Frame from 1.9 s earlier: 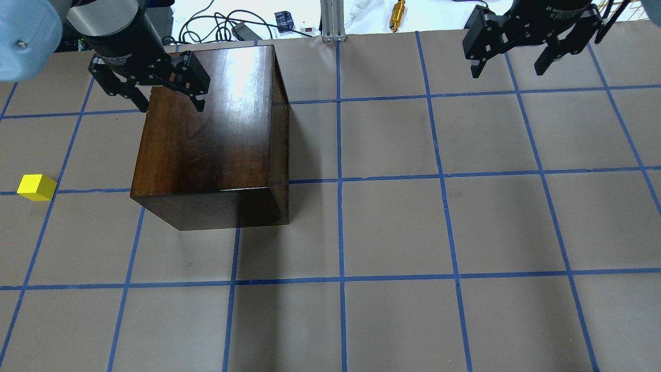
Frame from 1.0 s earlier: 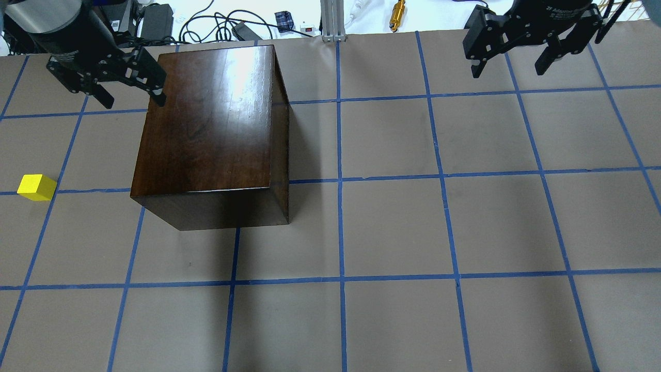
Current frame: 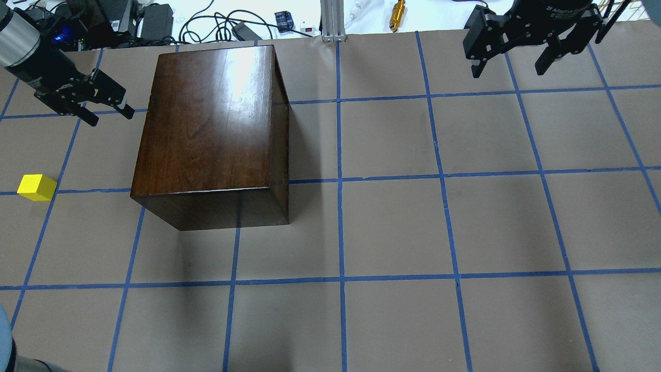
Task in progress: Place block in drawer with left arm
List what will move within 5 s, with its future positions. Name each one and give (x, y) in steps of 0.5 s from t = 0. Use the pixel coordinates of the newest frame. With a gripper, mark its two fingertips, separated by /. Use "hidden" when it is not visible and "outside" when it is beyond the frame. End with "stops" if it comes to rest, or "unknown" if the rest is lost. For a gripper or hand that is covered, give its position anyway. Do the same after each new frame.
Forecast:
robot's left gripper: (98, 123)/(131, 116) (98, 131)/(128, 126) (106, 138)/(136, 131) (112, 143)/(142, 134) (116, 145)/(146, 136) (119, 146)/(149, 137) (122, 148)/(152, 139) (126, 147)/(154, 140) (124, 145)/(153, 139) (122, 145)/(151, 138) (116, 145)/(145, 138)

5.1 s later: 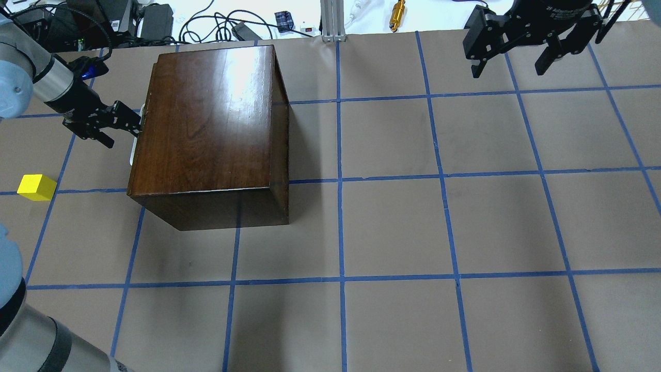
wooden drawer with metal handle: (194, 135) (185, 137) (177, 137) (169, 138) (161, 139) (155, 139) (151, 140) stops
robot's left gripper: (114, 145)/(144, 139) (103, 147)/(133, 140) (95, 149)/(125, 142) (86, 151)/(116, 144) (79, 152)/(109, 145) (73, 151)/(103, 144) (68, 152)/(98, 145) (63, 151)/(93, 144) (41, 140)/(73, 134) outside/(29, 138) outside/(7, 160)

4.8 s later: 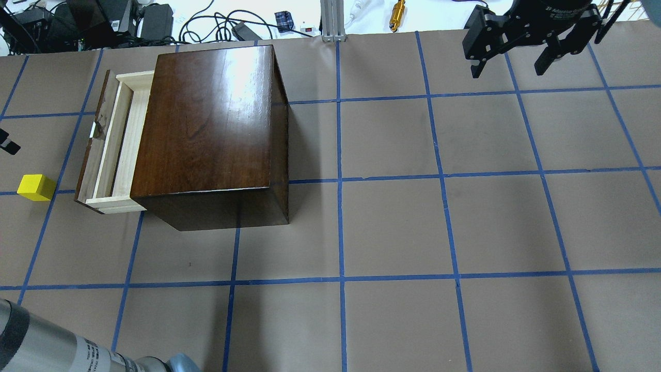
robot's left gripper: outside/(15, 151) outside/(4, 172) (9, 160)/(9, 190) (23, 169)/(16, 200) (26, 170)/(17, 202) (35, 168)/(25, 199) (41, 172)/(31, 204) (43, 173)/(32, 204) (44, 174)/(34, 204) (44, 178)/(36, 202) (43, 181)/(37, 199)

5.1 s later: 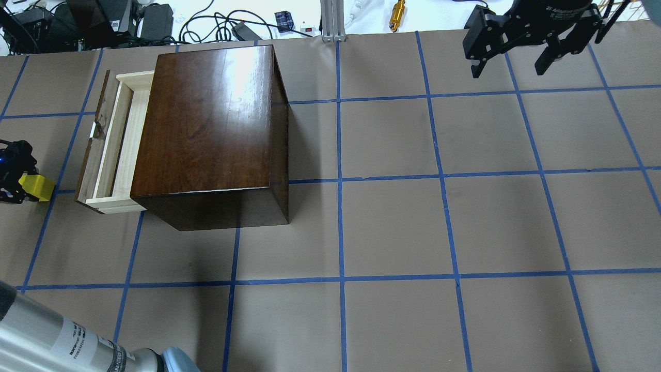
yellow block: (35, 187) (29, 165) (24, 144) (28, 126) (63, 121) (98, 117) (118, 118) (126, 129) (132, 137) stops
robot's left gripper: (42, 181)/(36, 199) (28, 173)/(22, 192) (16, 144)/(10, 164) (36, 111)/(29, 133) (99, 98)/(92, 119) (121, 108)/(115, 128) (125, 113)/(119, 132) (127, 117)/(123, 138) (126, 110)/(120, 140) (109, 93)/(108, 128) (113, 90)/(126, 123)

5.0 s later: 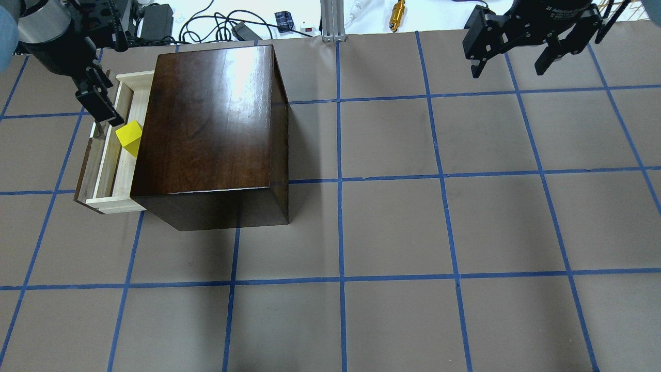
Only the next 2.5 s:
robot's left gripper: (111, 89)/(122, 123) (136, 93)/(164, 121) (150, 99)/(195, 113) (157, 102)/(209, 104) (148, 99)/(202, 97) (147, 101)/(201, 99)

